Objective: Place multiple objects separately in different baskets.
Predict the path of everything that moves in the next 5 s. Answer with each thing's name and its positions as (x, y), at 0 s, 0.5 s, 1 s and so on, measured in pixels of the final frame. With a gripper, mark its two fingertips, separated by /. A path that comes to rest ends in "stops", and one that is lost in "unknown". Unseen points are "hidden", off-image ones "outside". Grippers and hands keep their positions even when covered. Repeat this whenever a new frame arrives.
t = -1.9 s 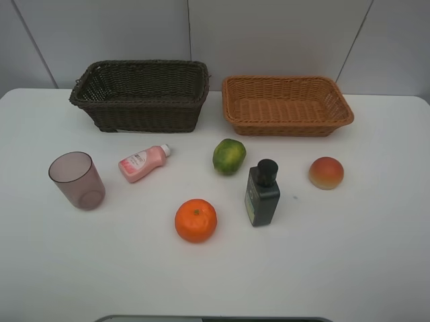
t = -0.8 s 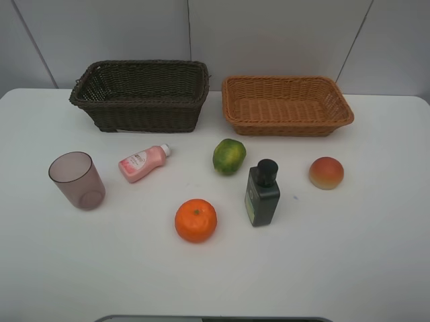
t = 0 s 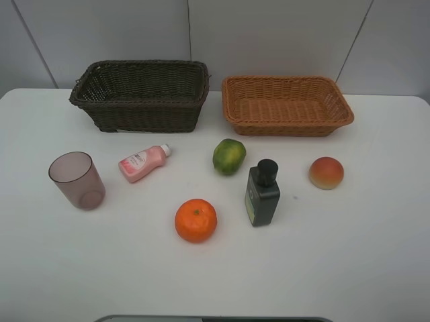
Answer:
black gripper: outside outside outside (359, 127)/(421, 125) (325, 135)/(377, 133) (308, 148)/(357, 148) (304, 155)/(352, 156) (304, 166)/(351, 170) (305, 171)/(347, 175) (306, 176)/(342, 180) (307, 178)/(340, 182)

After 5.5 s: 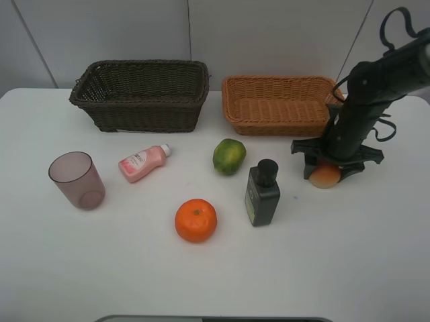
red-yellow peach: (325, 172) (336, 152) (331, 111) (307, 89) (286, 93) (273, 96) (270, 99) stops
black gripper: (306, 178)/(339, 182) (315, 161)/(351, 162) (309, 121)/(349, 120) (289, 98)/(325, 96) (270, 99)/(301, 98) (259, 100)/(287, 99) (258, 96)/(295, 95) (246, 98)/(291, 99) (214, 113)/(264, 117) (203, 130)/(252, 135) (204, 143)/(252, 149)

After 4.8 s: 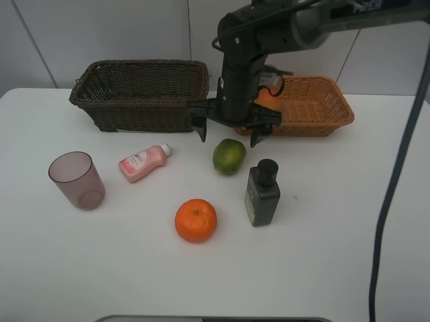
green mango: (229, 157) (229, 157) (229, 157) (229, 157) (228, 157) (228, 148) (228, 126) (255, 110) (285, 94) (291, 96) (294, 100)
black gripper: (204, 142)/(252, 147) (204, 147)/(251, 153) (206, 154)/(251, 161) (209, 159)/(248, 166) (212, 162)/(243, 166) (212, 153)/(243, 157) (210, 134)/(244, 136) (237, 118)/(270, 117) (266, 101)/(299, 98) (274, 101)/(306, 99) (278, 102)/(309, 100)

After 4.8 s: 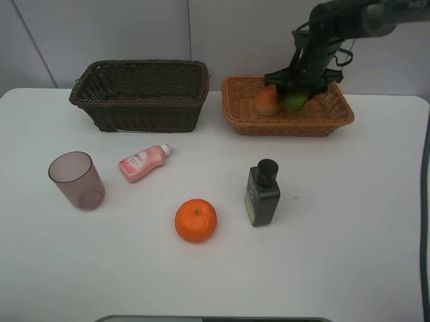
dark green bottle: (262, 193) (262, 193) (262, 193) (262, 193) (262, 193) (262, 193) (262, 193) (262, 193) (263, 193) (263, 193) (260, 171)
black gripper: (279, 102)/(308, 100) (275, 102)/(311, 101) (275, 100)/(314, 100) (276, 98)/(320, 95) (263, 106)/(314, 99) (241, 149)/(301, 143) (237, 172)/(296, 167) (234, 187)/(288, 180) (241, 188)/(282, 183) (247, 190)/(277, 186) (245, 168)/(273, 163)

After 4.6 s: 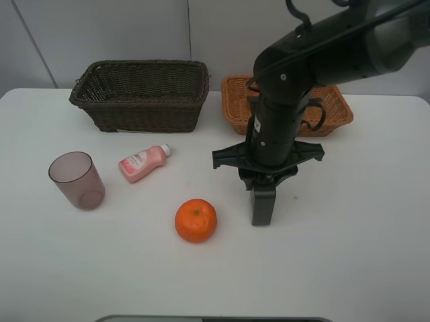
dark green bottle: (263, 193) (258, 162) (243, 117) (190, 53) (170, 51) (173, 69) (173, 75) (170, 82) (177, 89) stops
black gripper: (249, 190)/(275, 187) (243, 159)/(272, 154) (227, 113)/(259, 106) (175, 49)/(205, 44) (160, 49)/(184, 47) (166, 68)/(184, 68) (166, 73)/(188, 73) (166, 72)/(199, 71) (186, 89)/(213, 78) (211, 160)/(223, 136) (223, 204)/(221, 169)

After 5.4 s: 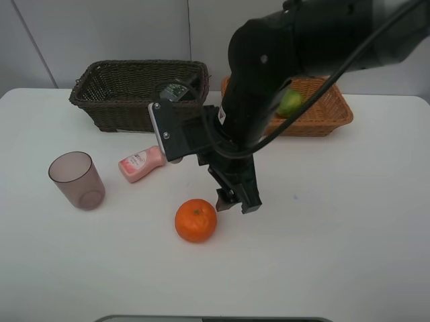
orange: (196, 221) (196, 221) (196, 221) (196, 221) (196, 221) (196, 221) (194, 219) (199, 196) (212, 153) (225, 110) (290, 84)
black gripper: (218, 210)/(204, 172) (212, 226)/(193, 187) (205, 233)/(187, 195) (203, 237)/(186, 200) (204, 241)/(186, 203) (204, 244)/(186, 206) (202, 241)/(186, 208) (202, 216)/(196, 185) (206, 171)/(217, 144) (209, 126)/(238, 102) (272, 91)/(308, 89)

